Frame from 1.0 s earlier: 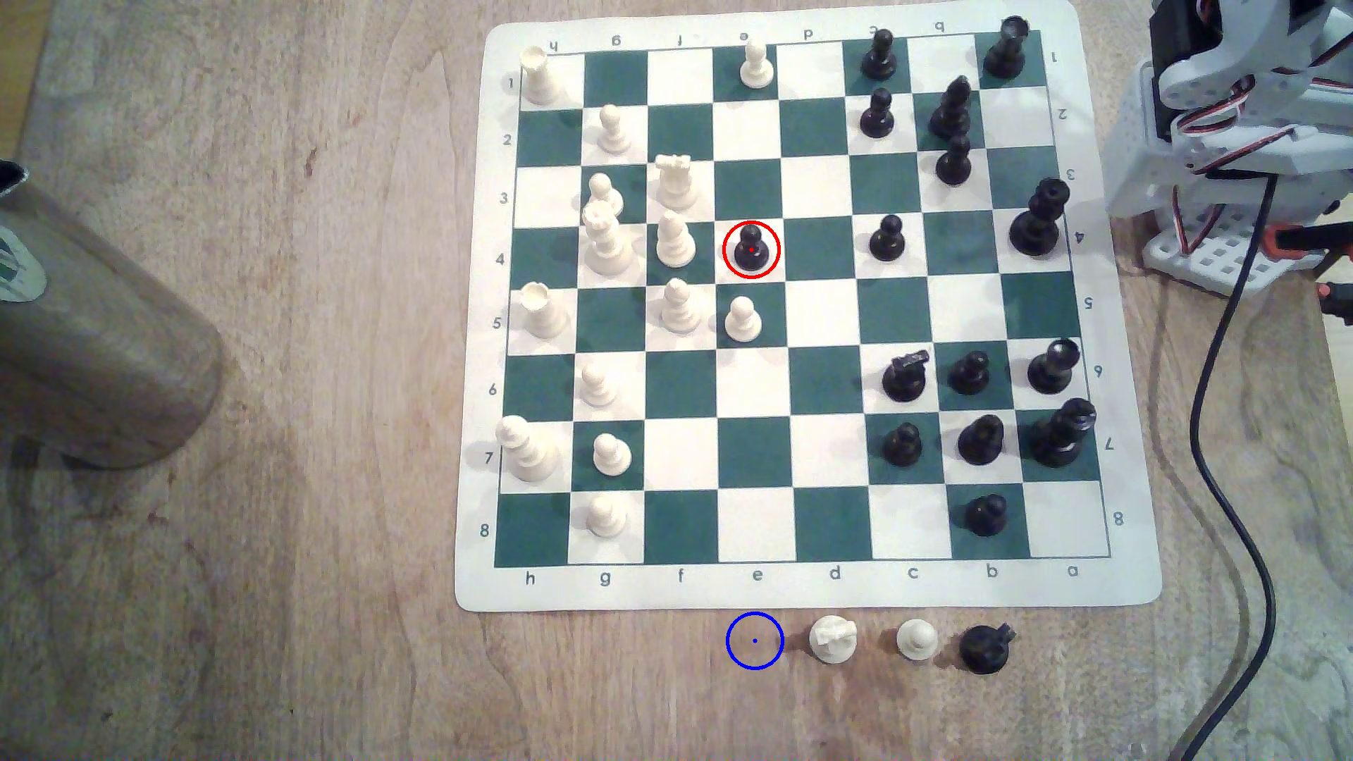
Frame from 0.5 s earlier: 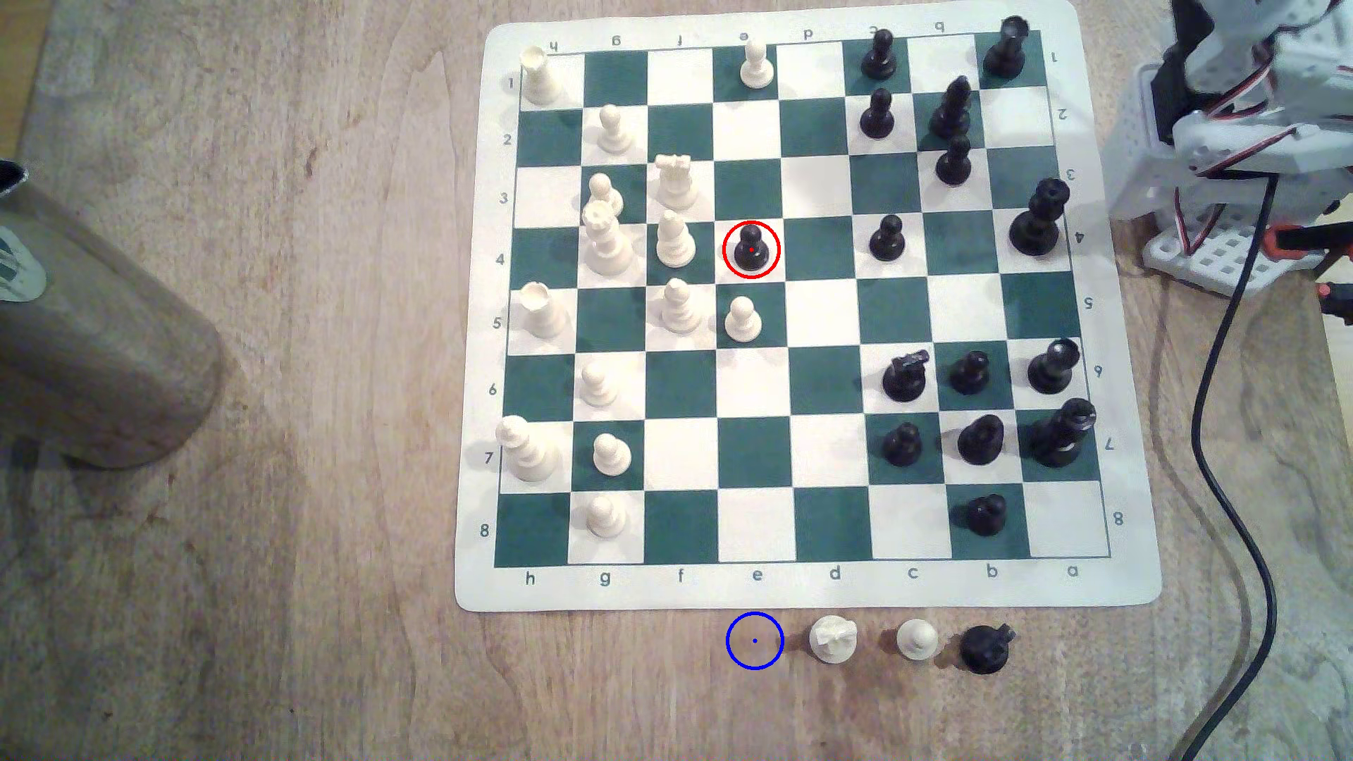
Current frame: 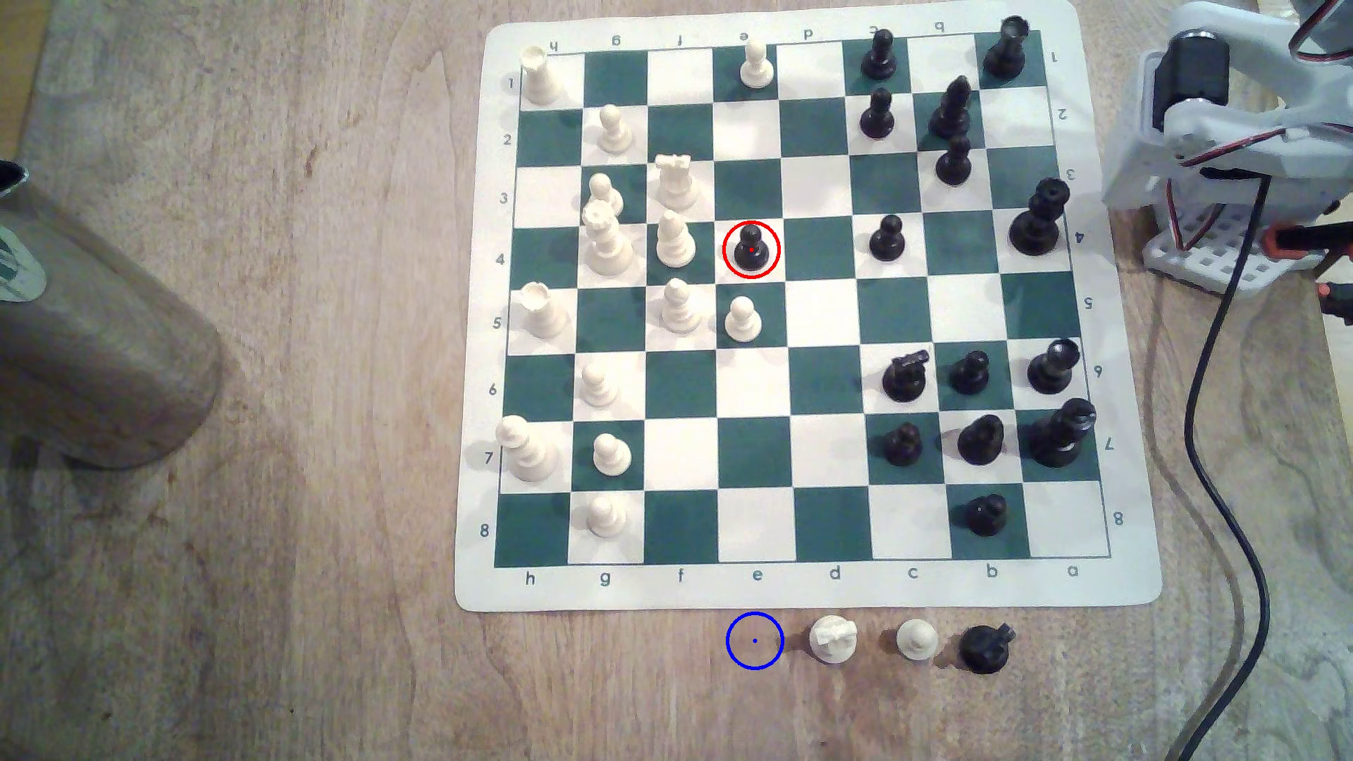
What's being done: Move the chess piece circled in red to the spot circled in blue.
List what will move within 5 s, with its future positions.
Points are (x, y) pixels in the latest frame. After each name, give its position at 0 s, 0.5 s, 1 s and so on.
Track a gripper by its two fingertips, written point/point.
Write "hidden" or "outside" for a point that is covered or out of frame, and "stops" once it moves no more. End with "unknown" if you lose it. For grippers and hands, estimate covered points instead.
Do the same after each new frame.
black pawn: (751, 247) (751, 247) (751, 247) (751, 247) (751, 247) (751, 247) (751, 247) (748, 257) (743, 281) (738, 305) (732, 429)
gripper: outside (848, 34)/(849, 45) (783, 174)/(788, 198) (757, 196)/(758, 217) (732, 216)/(733, 242) (727, 221)/(727, 246) (733, 223)/(733, 246) (732, 226)/(732, 246) (735, 231)/(735, 242) (722, 248)/(723, 260) (729, 423)/(734, 435)

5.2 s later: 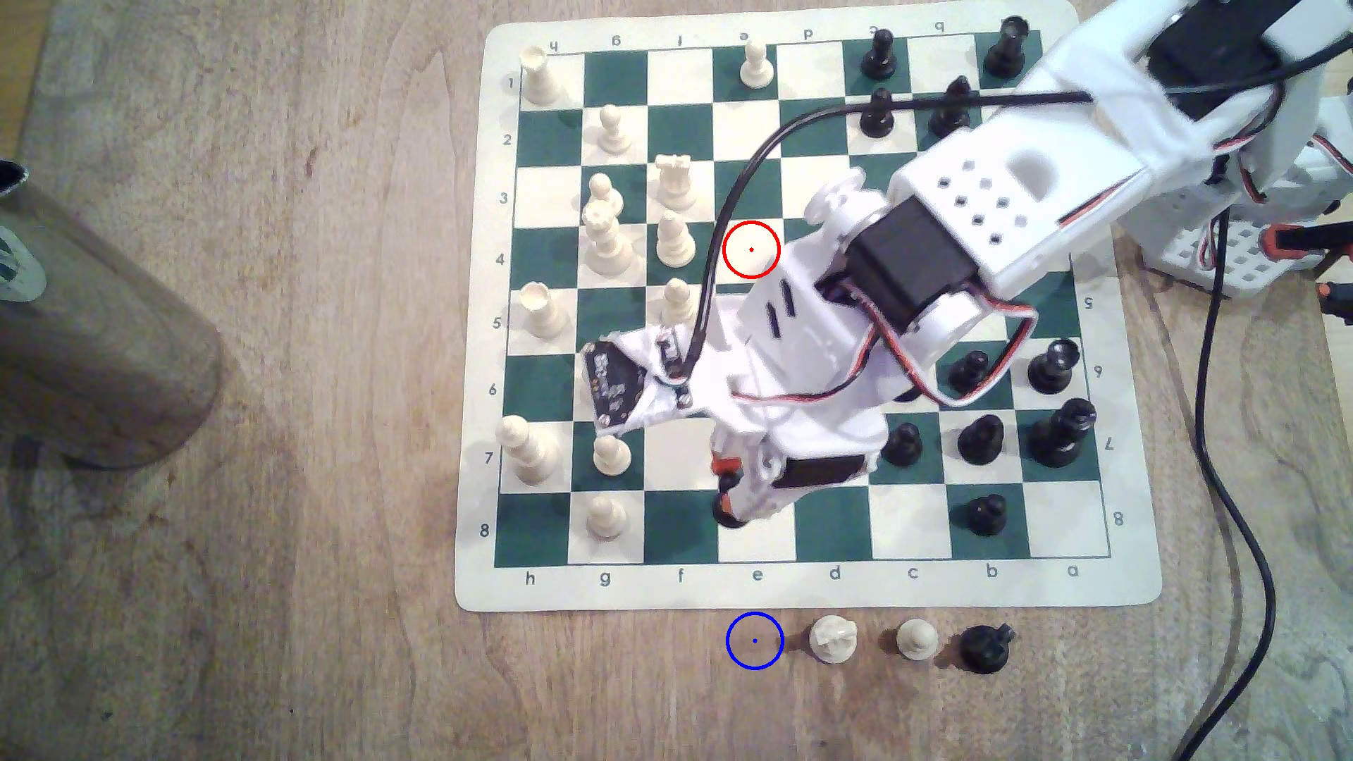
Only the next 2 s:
black pawn: (729, 505) (759, 573) (759, 628) (756, 634) (755, 638)
gripper: (726, 491)/(732, 503) (756, 566)/(764, 578) (760, 615)/(768, 626) (749, 630)/(756, 641) (753, 628)/(761, 639)

